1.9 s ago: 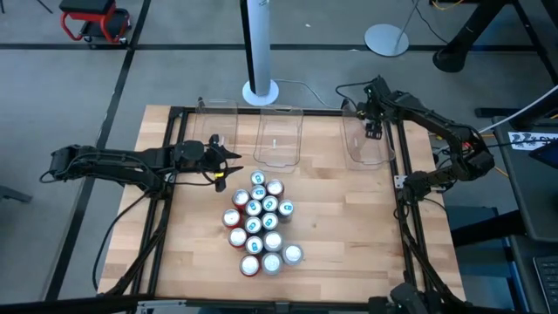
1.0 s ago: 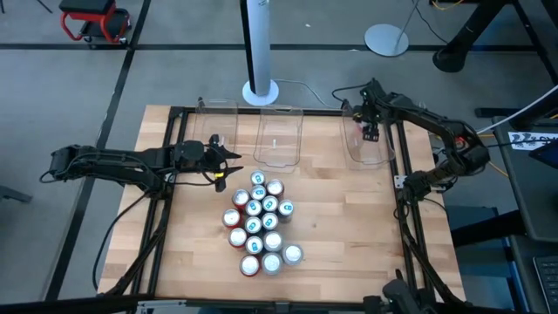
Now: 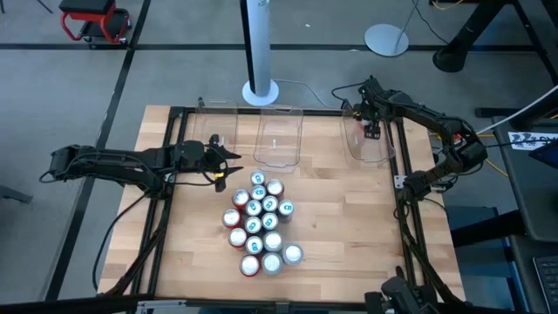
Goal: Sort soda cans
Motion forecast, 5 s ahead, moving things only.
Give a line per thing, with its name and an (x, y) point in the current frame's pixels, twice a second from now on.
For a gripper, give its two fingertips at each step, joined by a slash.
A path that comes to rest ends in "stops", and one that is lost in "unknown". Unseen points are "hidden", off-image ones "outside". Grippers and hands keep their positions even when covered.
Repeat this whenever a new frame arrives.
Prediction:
robot's right gripper: (369, 126)/(371, 109) (368, 127)/(370, 110) (368, 128)/(371, 108) (368, 119)/(371, 100) (358, 112)/(358, 91) (327, 152)/(317, 131) (312, 184)/(301, 163) (299, 230)/(285, 209) (289, 263)/(276, 239) (292, 263)/(283, 239) (293, 269)/(284, 245)

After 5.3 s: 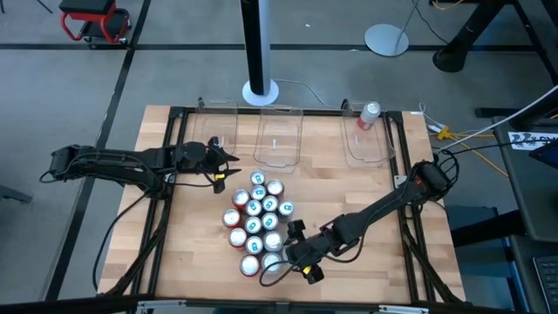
tall silver and red can: (292, 253) (297, 247) (302, 242) (327, 204) (344, 160) hidden hidden hidden (354, 117) stops
robot's right gripper: (293, 270)/(284, 246) (291, 264)/(285, 246) (299, 255)/(293, 236) (325, 215)/(322, 197) (339, 166)/(339, 148) (349, 138)/(350, 121) (349, 125)/(352, 109) (347, 121)/(351, 106) (346, 124)/(352, 110) (347, 126)/(353, 110) (347, 121)/(353, 104)

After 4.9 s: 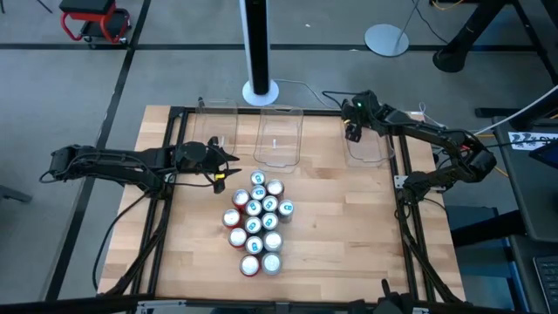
robot's right gripper: (347, 122)/(354, 106) (346, 118)/(353, 101) (325, 120)/(328, 99) (306, 177)/(300, 157) (293, 223)/(283, 206) (281, 237)/(266, 223) (277, 246)/(260, 232) (279, 256)/(261, 243) (280, 254)/(260, 240) stops

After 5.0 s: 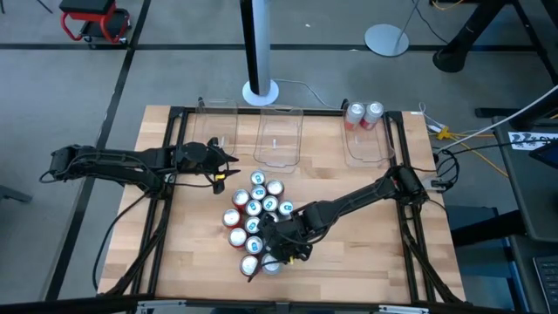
tall silver and blue can: (273, 241) (273, 241) hidden hidden hidden (323, 214) (331, 187) (342, 154) hidden hidden hidden
robot's right gripper: (282, 251)/(264, 238) (280, 251)/(261, 239) (279, 250)/(264, 240) (283, 253)/(269, 243) (302, 242)/(288, 231) (321, 226)/(307, 215) (330, 206)/(318, 194) (332, 162)/(325, 146) (359, 137)/(356, 121) (366, 139)/(369, 123) (364, 135)/(368, 120)

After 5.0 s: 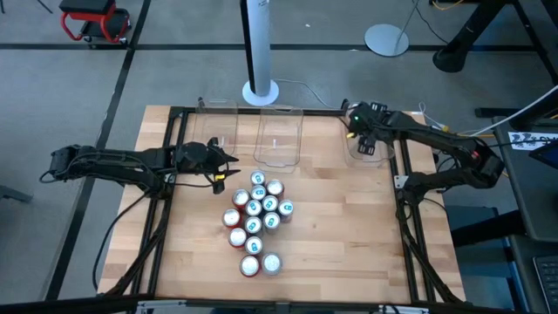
robot's left gripper: (239, 161)/(240, 170) (239, 161)/(240, 170) (239, 161)/(241, 170) (239, 161)/(241, 170) (239, 161)/(241, 170) (239, 161)/(241, 170) (239, 162)/(241, 171) (242, 174)/(242, 184) (240, 193)/(238, 203) (239, 198)/(236, 208) (239, 198)/(236, 208)
robot's right gripper: (364, 135)/(368, 120) (363, 135)/(368, 119) (365, 137)/(370, 120) (366, 133)/(371, 114) (353, 130)/(357, 109) (319, 158)/(316, 136) (294, 194)/(287, 172) (287, 245)/(276, 225) (287, 273)/(278, 249) (273, 275)/(267, 249) (271, 275)/(265, 250)

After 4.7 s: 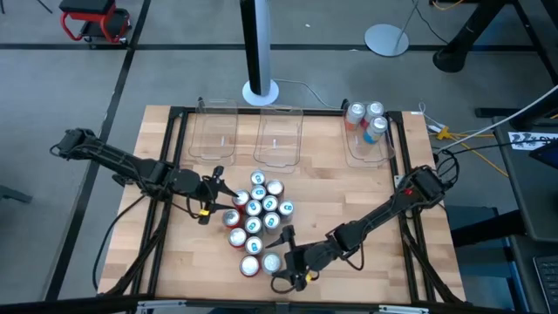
tall silver can: (271, 263) (271, 263) (274, 262) (276, 261) (299, 234) (333, 176) (350, 144) (357, 132) stops
robot's right gripper: (272, 275)/(266, 249) (269, 276)/(263, 251) (266, 272)/(262, 253) (273, 270)/(268, 253) (292, 247)/(288, 229) (327, 179)/(328, 162) (349, 144)/(353, 128) (346, 127)/(354, 112) (350, 128)/(360, 116) (349, 132)/(358, 119) (348, 127)/(360, 111)

